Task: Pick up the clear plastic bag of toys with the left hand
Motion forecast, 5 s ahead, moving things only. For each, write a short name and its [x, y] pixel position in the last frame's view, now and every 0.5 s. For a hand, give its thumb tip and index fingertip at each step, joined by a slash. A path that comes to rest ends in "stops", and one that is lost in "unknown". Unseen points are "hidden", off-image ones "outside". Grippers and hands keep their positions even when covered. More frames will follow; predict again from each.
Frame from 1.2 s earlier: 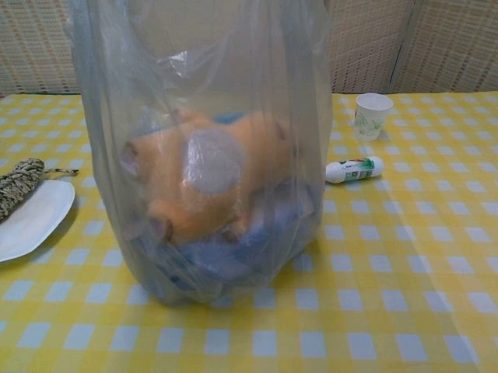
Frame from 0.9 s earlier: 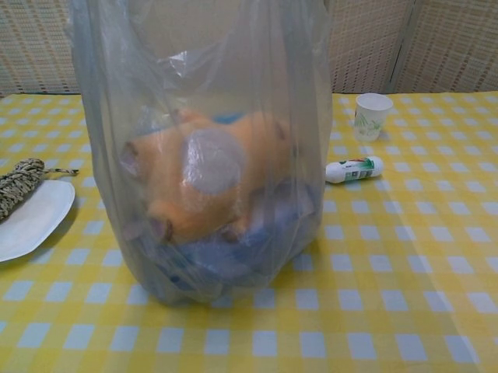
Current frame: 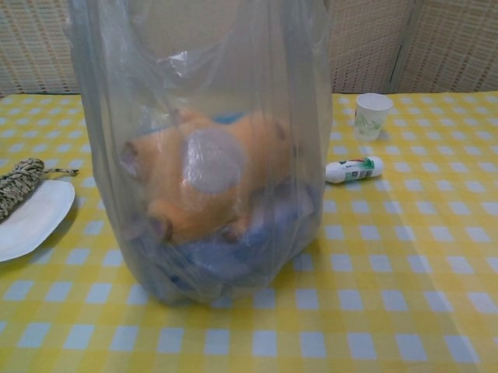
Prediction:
clear plastic bag of toys: [207, 146] [207, 146] [207, 146] [209, 147] [214, 150] [218, 152] [220, 152] [222, 154] [231, 159] [239, 164] [233, 169]
left robot hand: outside outside outside [86, 0]/[162, 0] [130, 0]/[207, 0] [183, 0]/[261, 0] [221, 0]/[299, 0] [256, 0]/[337, 0] [298, 0]/[385, 0] [330, 0]/[425, 0] [338, 0]/[436, 0]

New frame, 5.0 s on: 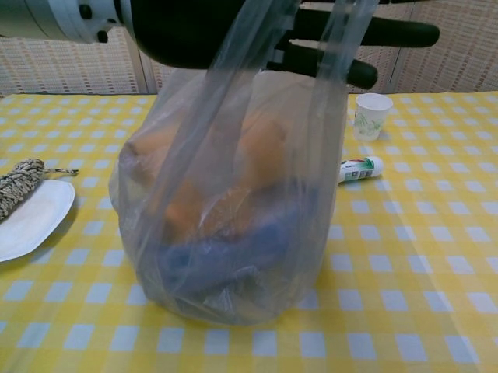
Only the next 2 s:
clear plastic bag of toys: [233, 169] [219, 171] [205, 154] [174, 118] [148, 82]
left robot hand: [338, 0]/[436, 0] [276, 0]/[307, 0] [210, 0]/[233, 0] outside outside

